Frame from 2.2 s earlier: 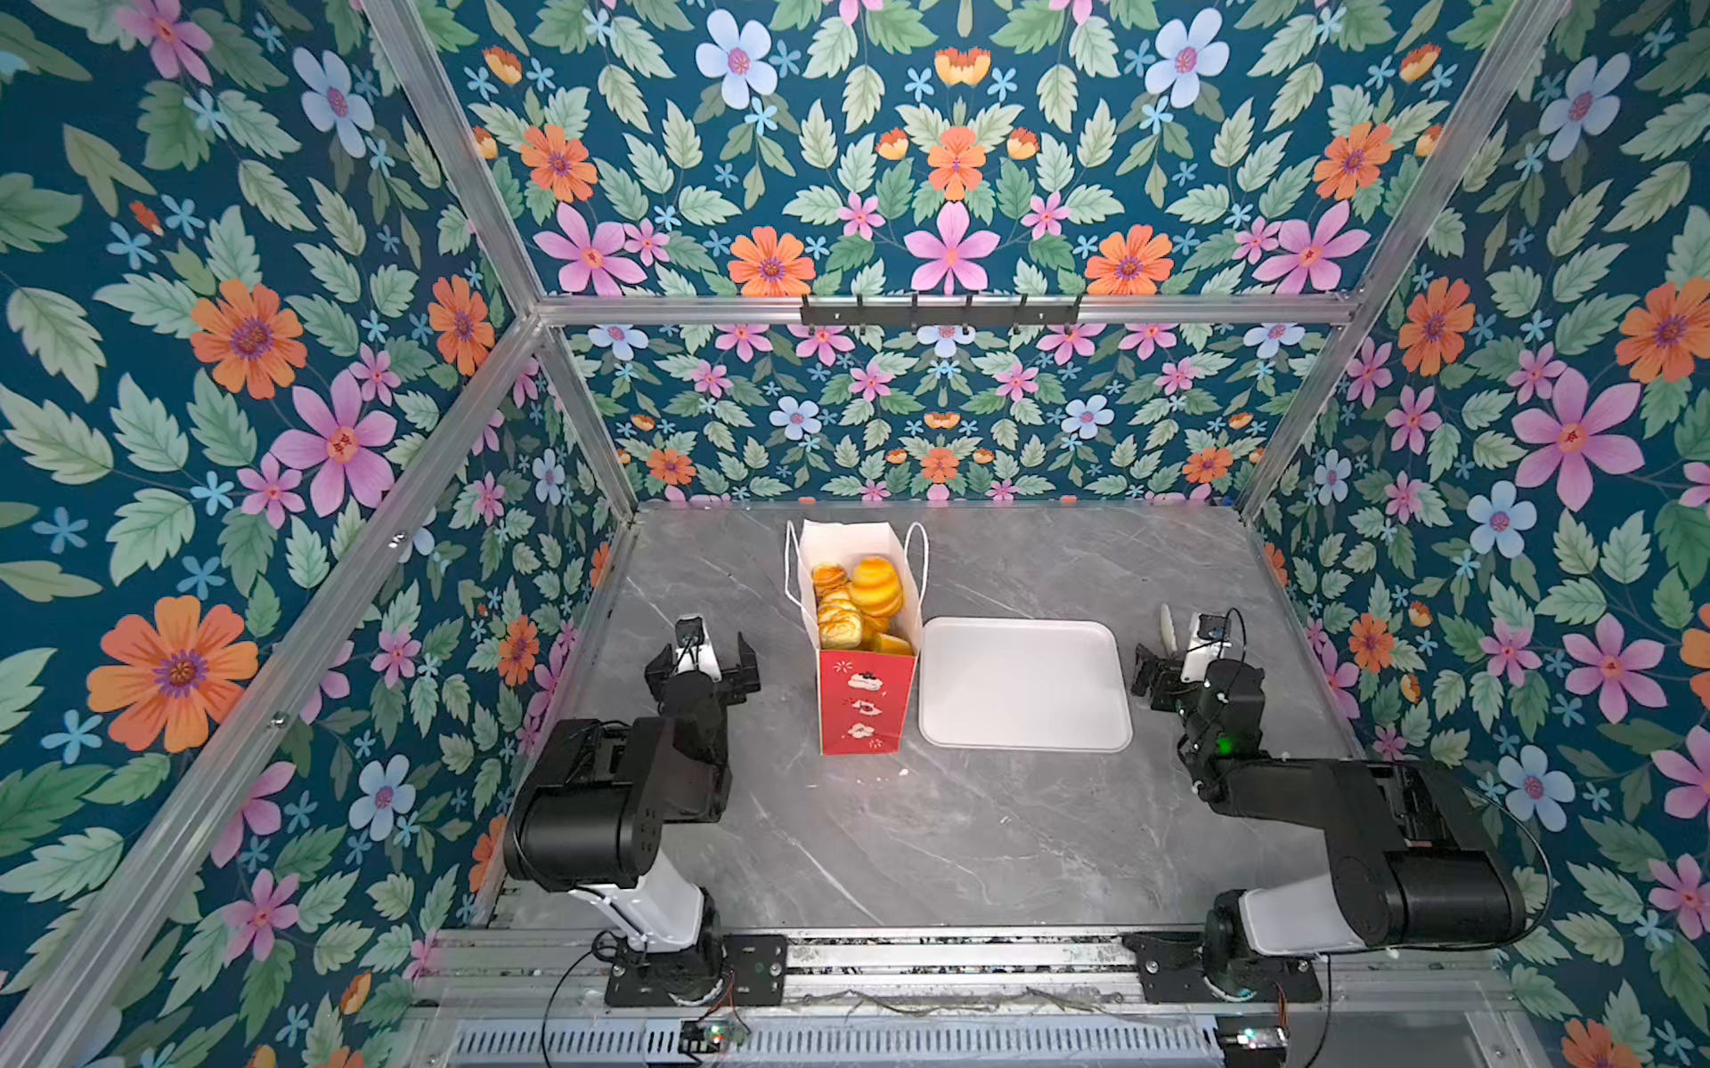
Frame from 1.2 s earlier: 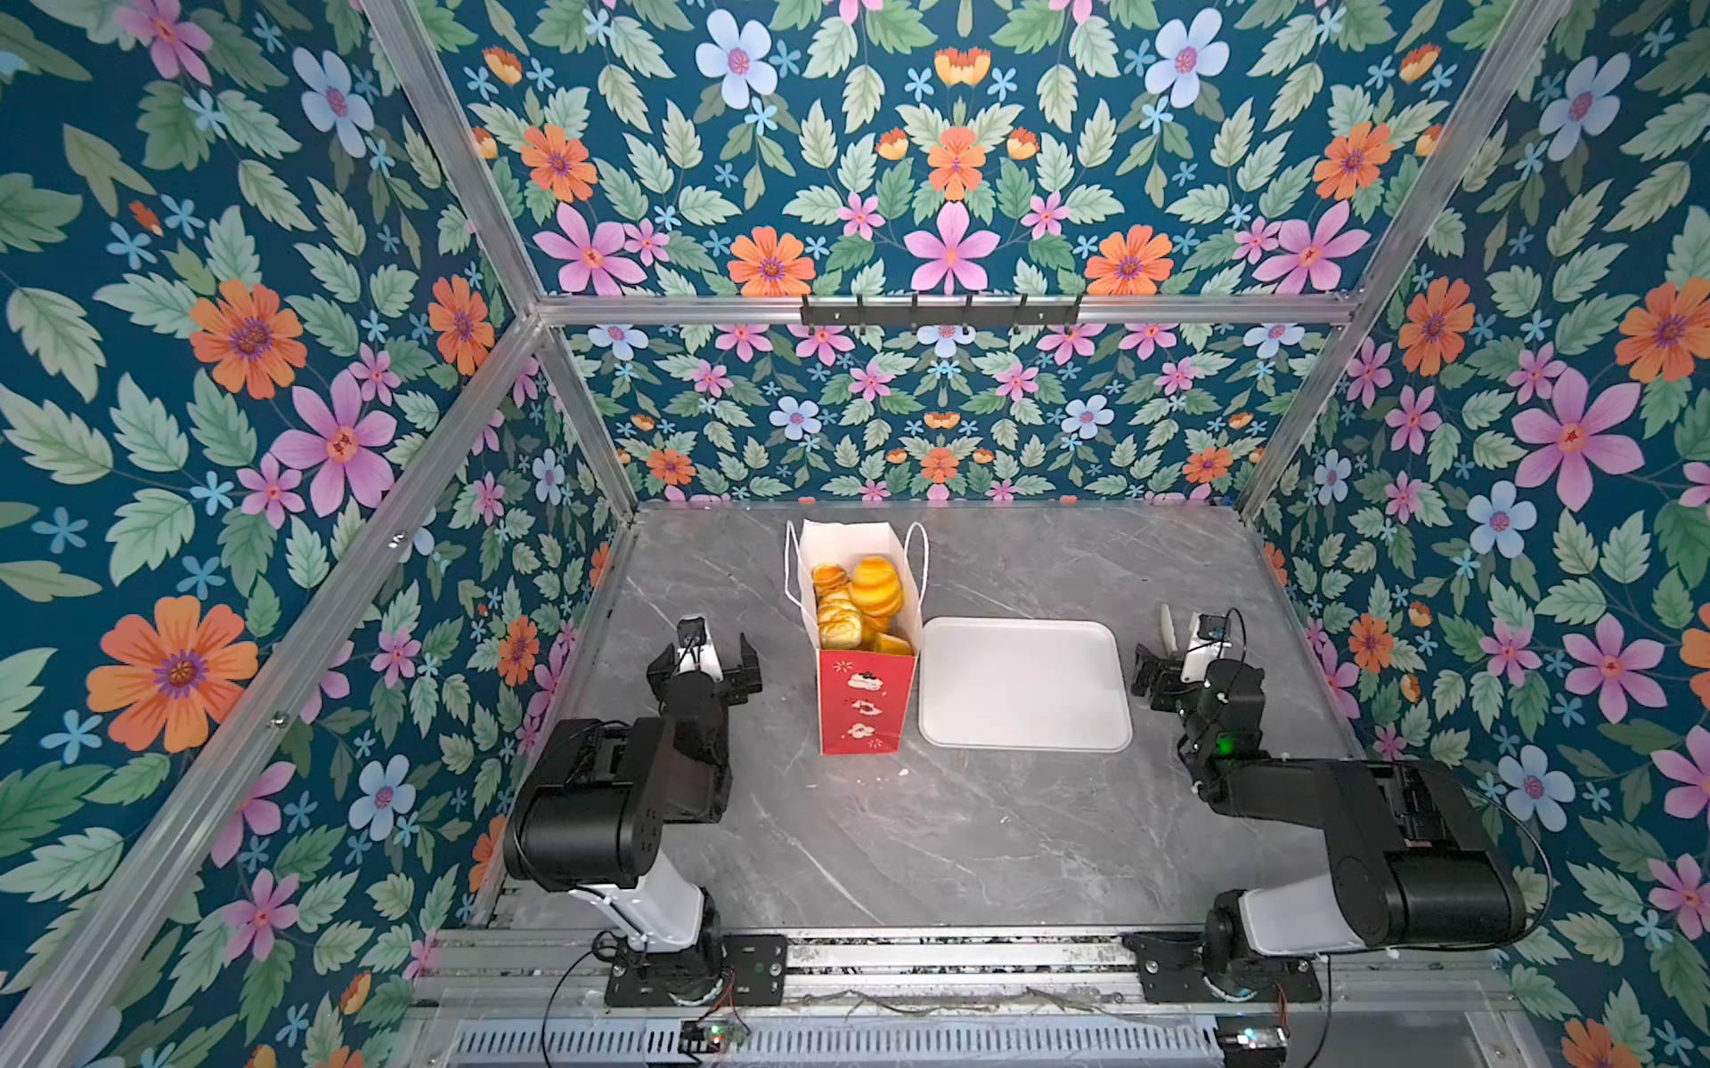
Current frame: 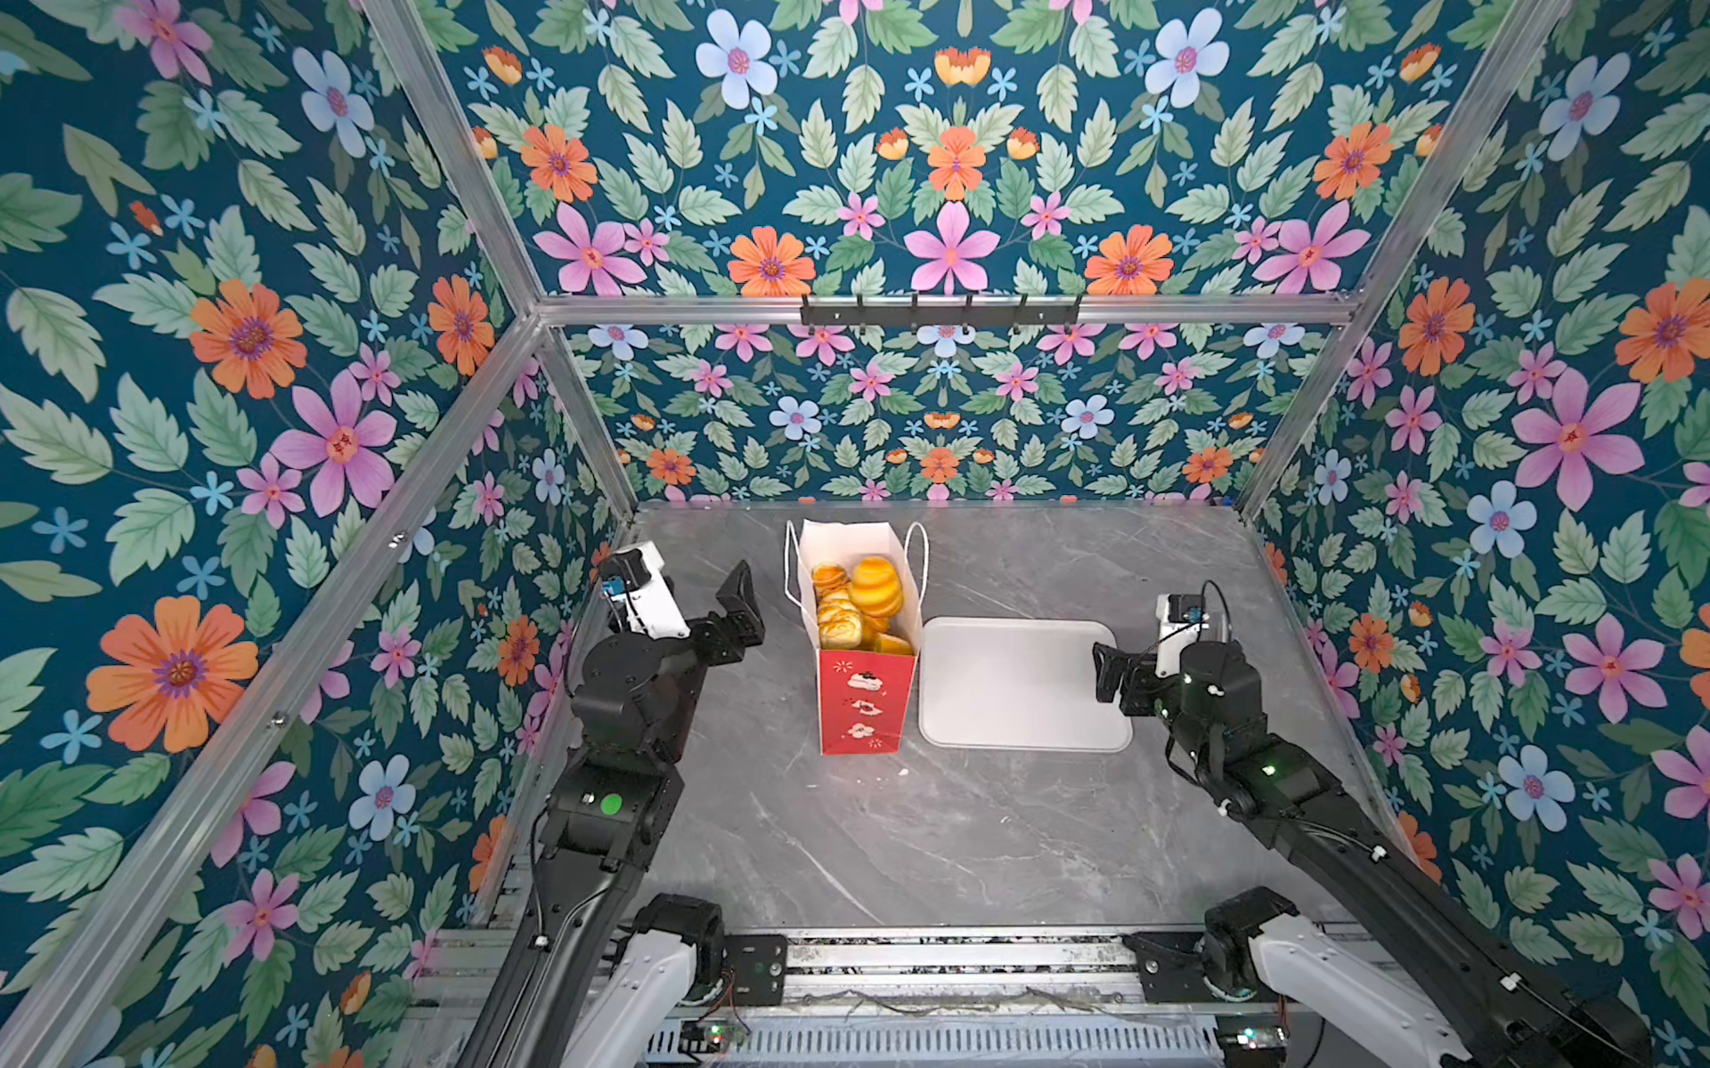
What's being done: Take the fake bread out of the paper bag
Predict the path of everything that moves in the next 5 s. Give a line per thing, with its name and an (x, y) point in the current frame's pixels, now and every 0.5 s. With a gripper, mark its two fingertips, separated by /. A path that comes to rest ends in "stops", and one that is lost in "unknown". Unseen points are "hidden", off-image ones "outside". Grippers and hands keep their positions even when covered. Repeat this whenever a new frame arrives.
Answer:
red and white paper bag: (860, 641) (860, 641) (860, 641) (860, 641) (860, 641) (842, 627) (803, 598) (780, 572) (817, 583) (834, 604) (839, 616)
striped yellow bread roll: (874, 585) (874, 585) (874, 585) (874, 585) (874, 585) (859, 575) (827, 554) (811, 535) (865, 559) (893, 594) (898, 614)
ring-shaped bread: (884, 643) (884, 643) (884, 643) (884, 643) (884, 643) (864, 627) (819, 592) (791, 562) hidden hidden hidden
left gripper: (668, 569)/(743, 561) (743, 622)/(799, 622) (794, 614)/(830, 613) (812, 601)/(844, 603) (815, 596)/(834, 597) (805, 576)/(815, 576) (782, 541)/(791, 541) (775, 511)/(783, 511) (838, 536)/(846, 536) (866, 570)/(874, 570) (868, 590)/(876, 590)
right gripper: (1098, 643)/(1170, 646) (1095, 689)/(1160, 689) (1092, 694)/(1156, 694) (1090, 694)/(1154, 694) (1089, 693)/(1153, 693) (1090, 691)/(1154, 691) (1096, 690)/(1160, 690) (1101, 690)/(1166, 690) (1126, 685)/(1193, 687) (1155, 690)/(1223, 695) (1162, 692)/(1231, 698)

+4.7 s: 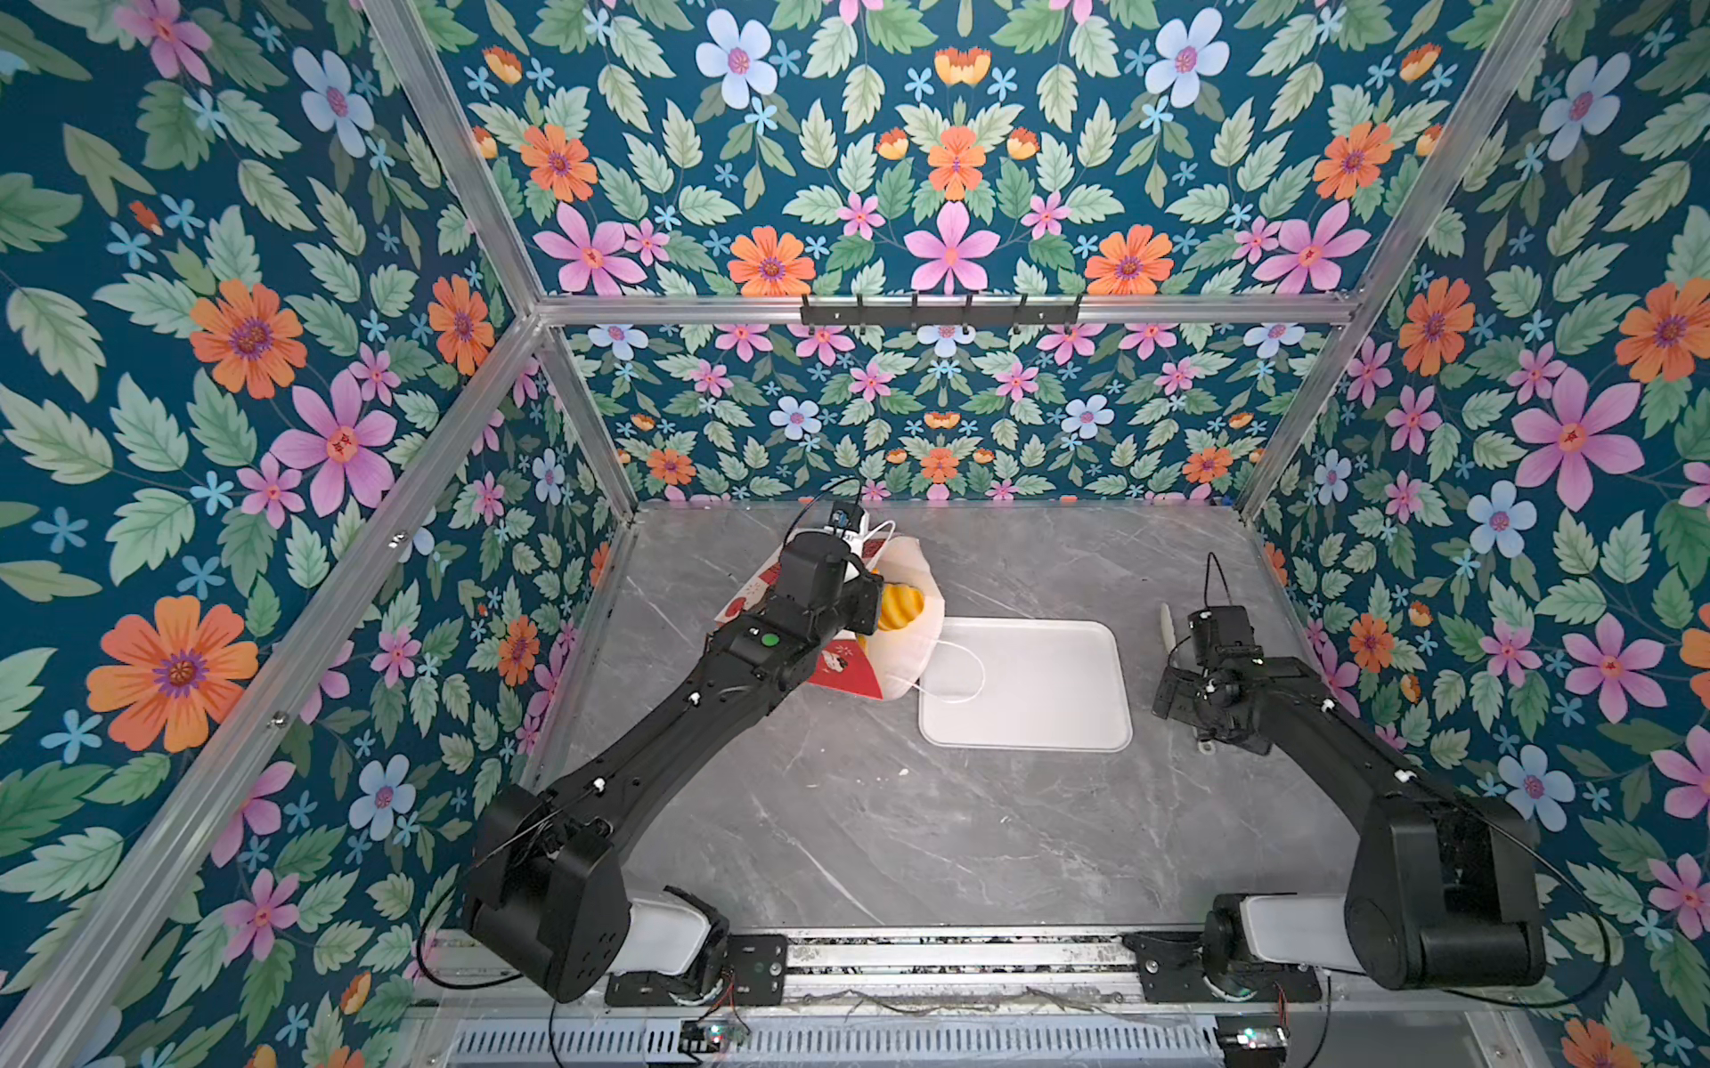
white-tipped tongs: (1194, 673) (1194, 673) (1194, 670) (1101, 660) (1008, 750) (1013, 745) (1017, 738) (1000, 712) (983, 687) (976, 688) (979, 734)
striped yellow bread roll: (895, 606) (901, 619) (903, 622) (906, 627) (908, 633) stops
left gripper: (866, 579)/(874, 579) (870, 597)/(878, 597) (871, 601)/(879, 601) (874, 606)/(882, 606) stops
right gripper: (1162, 697)/(1232, 702) (1162, 689)/(1230, 695) (1176, 694)/(1216, 697) (1093, 694)/(1122, 692) (1023, 777)/(1045, 758) (1025, 769)/(1046, 749) (1025, 760)/(1046, 738) (1009, 738)/(1029, 715) (993, 716)/(1012, 692) (989, 711)/(1008, 687) (980, 708)/(1007, 682)

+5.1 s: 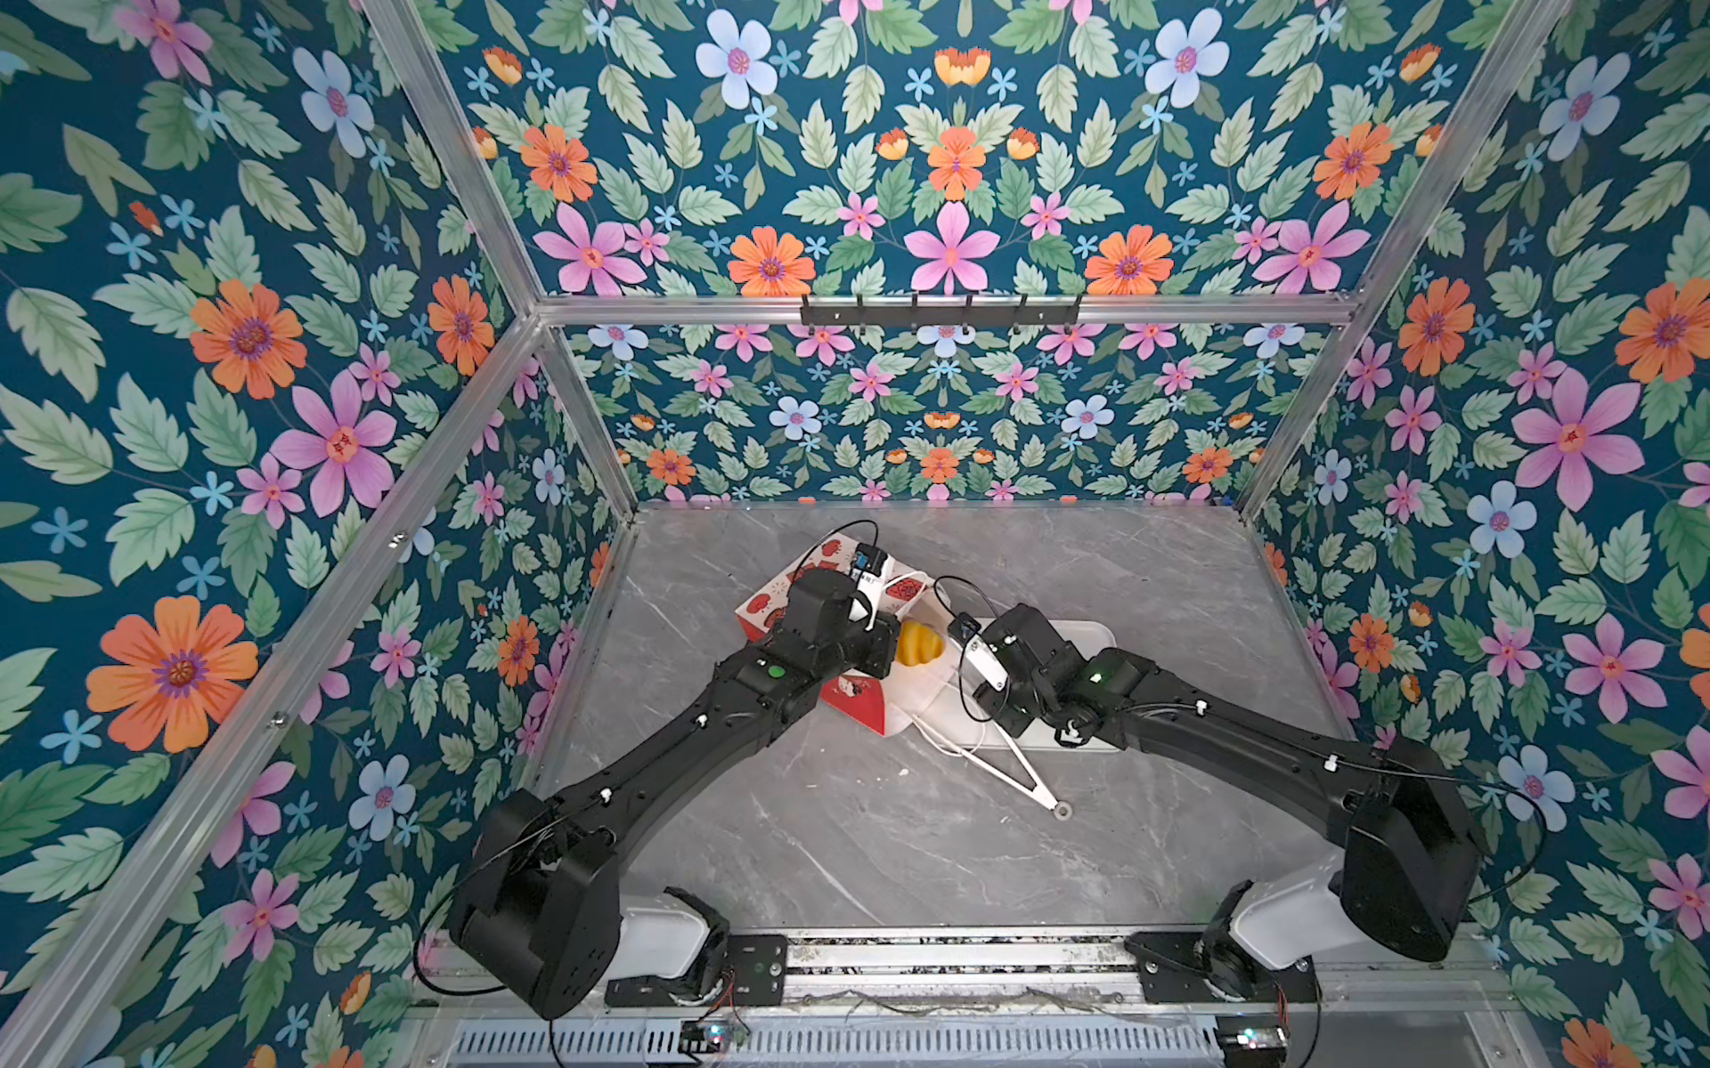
white-tipped tongs: (981, 745) (983, 758) (985, 758) (987, 758) (993, 754) (1007, 742) (1006, 732) (980, 706) (959, 684) stops
right gripper: (978, 708)/(1007, 681) (994, 766)/(1037, 740) (994, 778)/(1035, 752) (994, 790)/(1033, 765) (1001, 795)/(1035, 771) (1023, 782)/(1046, 761) (1023, 768)/(1044, 746) (1001, 742)/(1020, 718) (980, 715)/(999, 691) stops

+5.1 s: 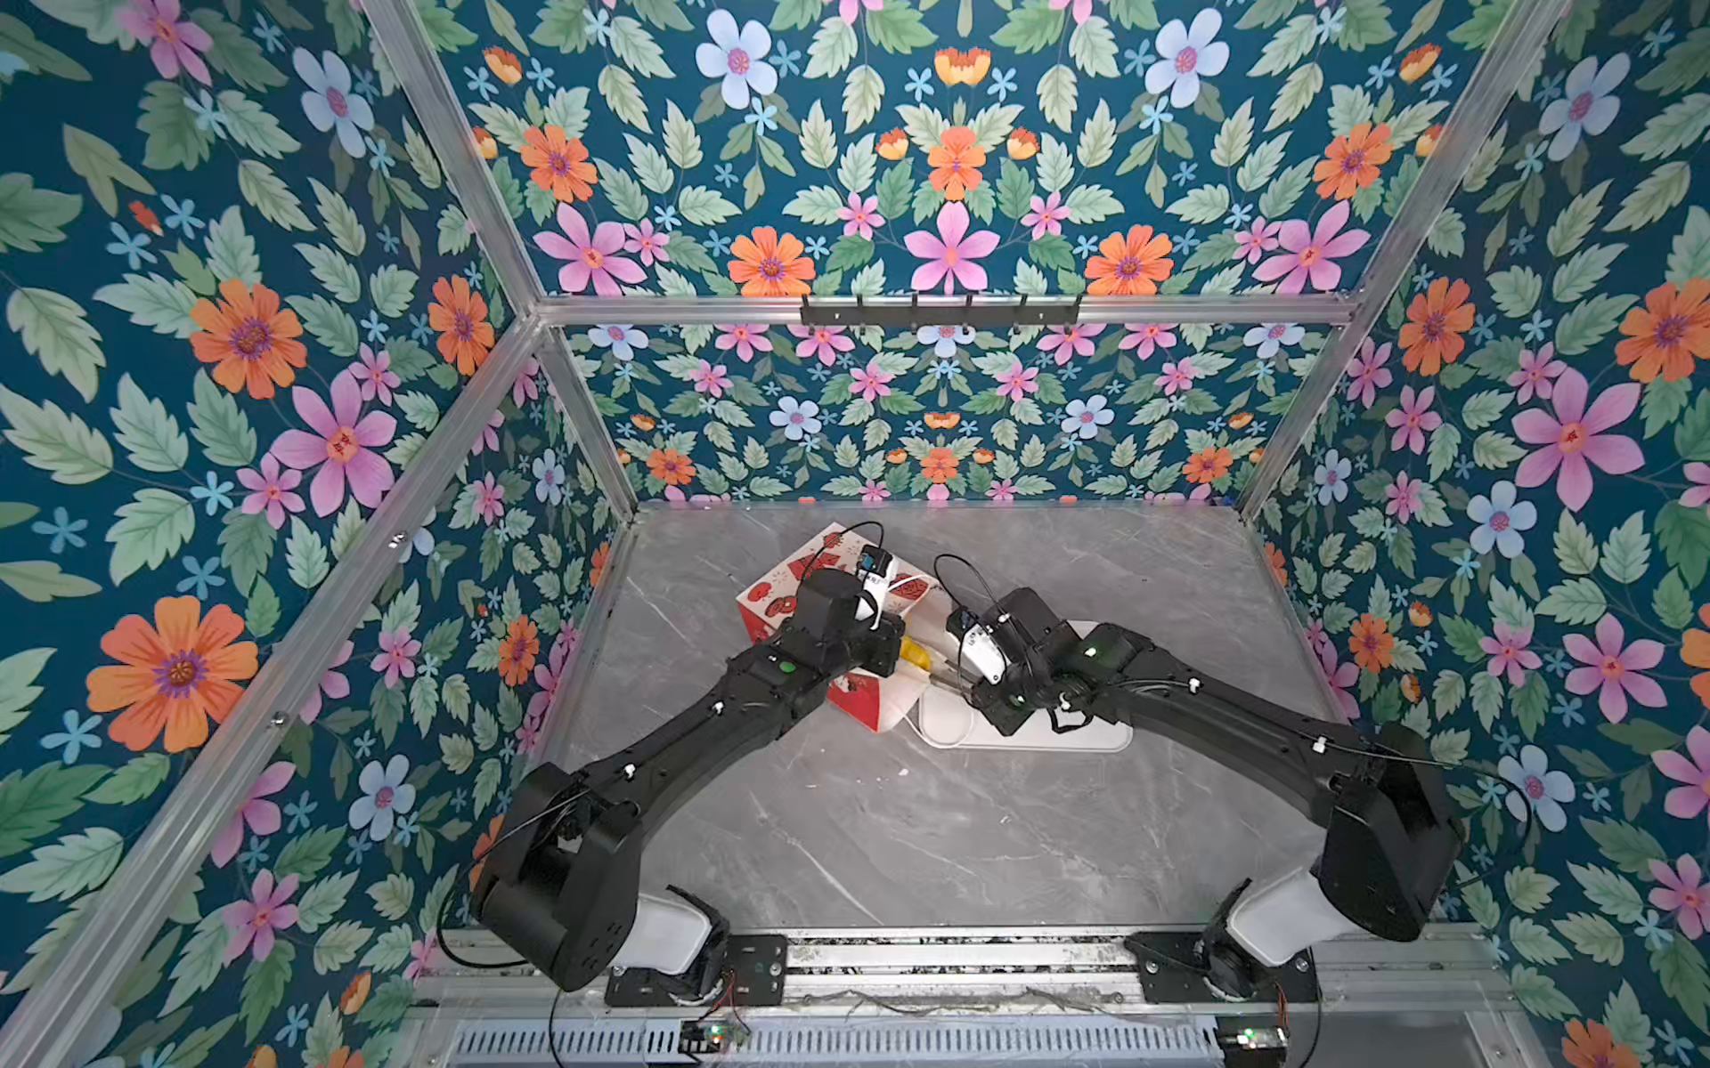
white-tipped tongs: (959, 681) (993, 697) (1049, 710) (1110, 694) (1119, 694) (1135, 696) (1056, 711) (984, 697) (964, 682) (950, 683) (936, 676)
striped yellow bread roll: (908, 651) (940, 666) (1002, 670) (1069, 649) (1075, 650) stops
right gripper: (978, 705)/(991, 686) (1014, 719)/(1028, 703) (1065, 742)/(1081, 726) (1112, 721)/(1131, 708) (1118, 721)/(1138, 707) (1130, 723)/(1154, 705) (1066, 741)/(1087, 719) (1009, 734)/(1028, 710) (993, 722)/(1011, 698) (982, 723)/(1000, 699) (969, 717)/(988, 693)

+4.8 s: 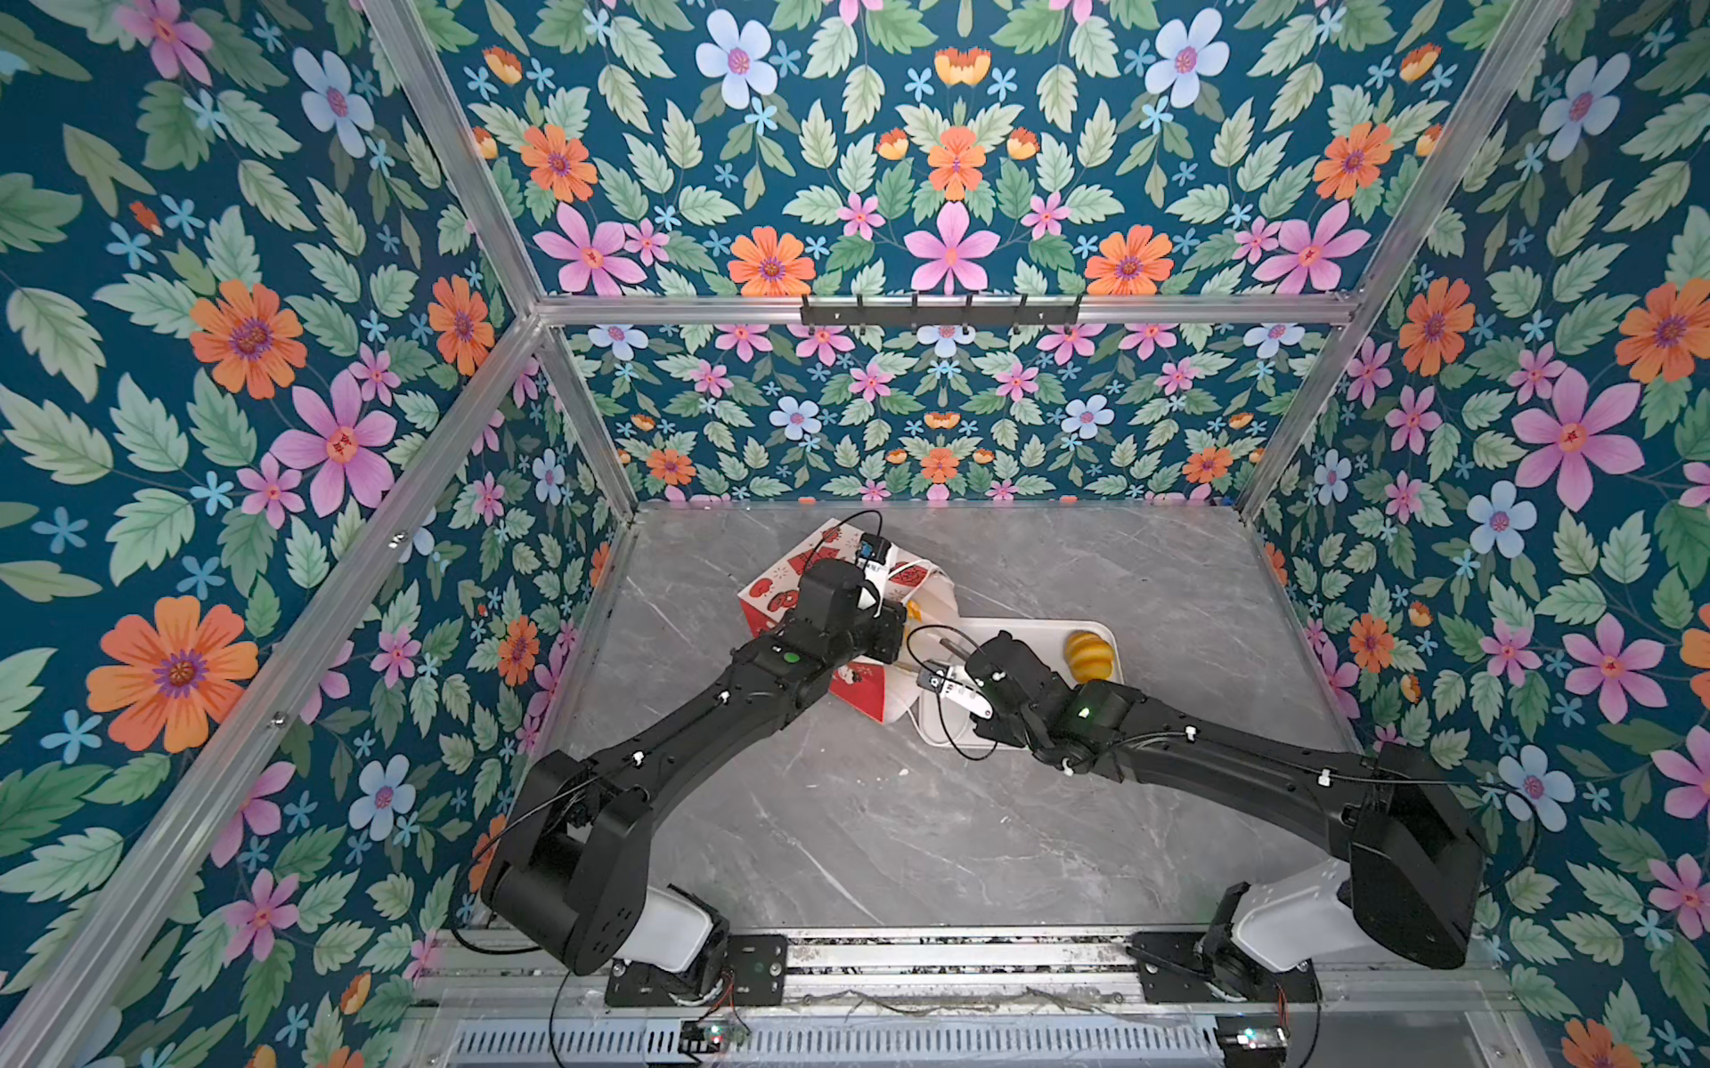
white-tipped tongs: (943, 681) (924, 667) (932, 662) (993, 694) (1038, 712) (1062, 709) (1083, 716) (1094, 720) (1093, 723) (1097, 721) (1085, 710)
golden pastry: (903, 619) (900, 617) (906, 611) (954, 655) (996, 681) (1027, 681) (1055, 691) (1069, 698) stops
right gripper: (975, 721)/(994, 697) (959, 710)/(978, 686) (970, 705)/(986, 686) (1027, 737)/(1043, 720) (1066, 753)/(1083, 737) (1079, 747)/(1098, 731) (1095, 751)/(1113, 735) (1105, 755)/(1123, 739) (1104, 760)/(1127, 740) (1106, 759)/(1132, 737) (1098, 748)/(1122, 726)

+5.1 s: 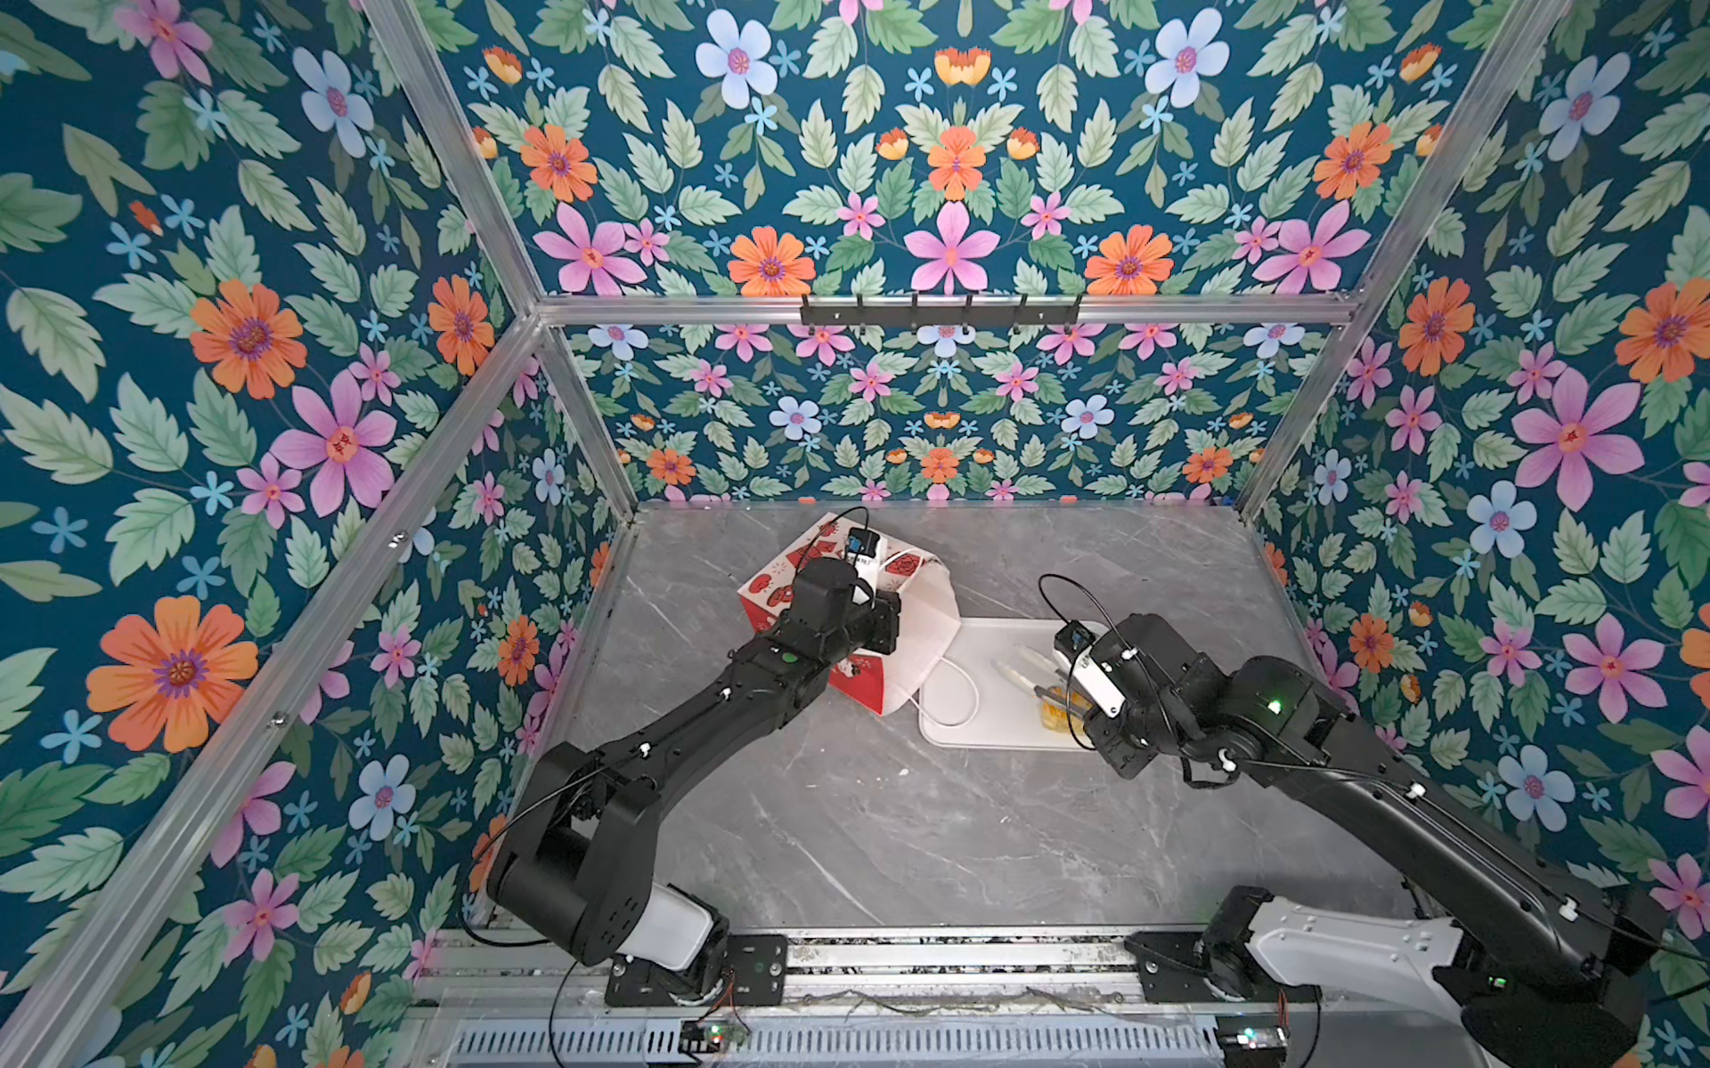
white-tipped tongs: (1082, 708) (975, 686) (945, 667) (936, 680) (915, 678) (911, 678) (943, 689) (991, 705) stops
right gripper: (1095, 745)/(1120, 724) (986, 713)/(1007, 692) (958, 696)/(979, 675) (950, 713)/(971, 692) (932, 713)/(953, 692) (932, 713)/(949, 697) (962, 721)/(978, 705) (1002, 732)/(1023, 713) stops

